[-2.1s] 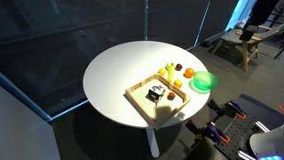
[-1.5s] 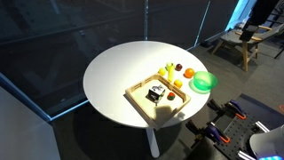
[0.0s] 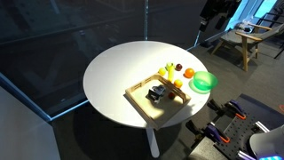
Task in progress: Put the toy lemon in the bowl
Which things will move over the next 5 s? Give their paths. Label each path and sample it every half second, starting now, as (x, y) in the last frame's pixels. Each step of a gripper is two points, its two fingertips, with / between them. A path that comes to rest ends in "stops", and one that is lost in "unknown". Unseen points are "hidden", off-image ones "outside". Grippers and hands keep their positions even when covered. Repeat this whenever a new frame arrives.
gripper: (217, 30)/(202, 32) (219, 37)/(202, 37) (215, 39)/(199, 39) (214, 40)/(198, 40) (214, 40)/(198, 40) (212, 46)/(197, 46) (204, 51)/(190, 51) (198, 55)/(184, 55) (190, 56)/(177, 57) (182, 55)/(170, 58) (177, 56)/(166, 59)

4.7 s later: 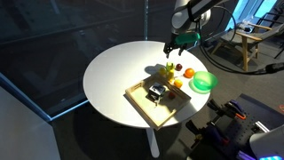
gripper: (180, 55)/(168, 58) (177, 56)/(166, 59) (177, 57)/(166, 59) (174, 59)/(164, 62) (171, 61)/(161, 64) (169, 63)/(159, 65) (168, 64)/(158, 67) (168, 66)/(158, 69) (168, 66)/(158, 69) (167, 67)/(158, 70) (165, 69)/(159, 71)

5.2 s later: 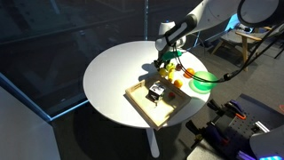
yellow toy lemon: (162, 72) (162, 71) (162, 68) (165, 66) (169, 65) (176, 66) (184, 68) (193, 70) (202, 71) (207, 72) (206, 75)
gripper: (165, 69)/(159, 71) (165, 68)/(159, 70) (165, 65)/(159, 67) (166, 63)/(160, 65) (172, 63)/(166, 65) (178, 64)/(172, 66) (186, 66)/(180, 68) (195, 67)/(189, 70) (205, 69)/(198, 71) (210, 71)/(203, 72) (208, 73)/(202, 74)

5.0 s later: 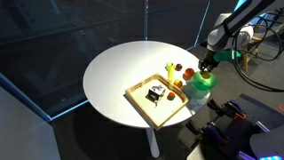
yellow toy lemon: (206, 75) (205, 78) (201, 81) stops
gripper: (208, 73)/(202, 74) (208, 76)/(201, 77) (209, 74)/(198, 77) (209, 74)/(198, 76) (209, 74)/(198, 77) (209, 73)/(198, 76) (209, 69)/(197, 71) (208, 66)/(197, 69) (207, 63)/(197, 68) (210, 62)/(200, 67) (216, 57)/(206, 62)

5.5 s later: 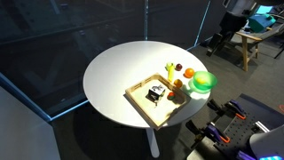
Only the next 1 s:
gripper: (219, 51)/(209, 56) (224, 47)/(214, 52) (231, 47)/(221, 53)

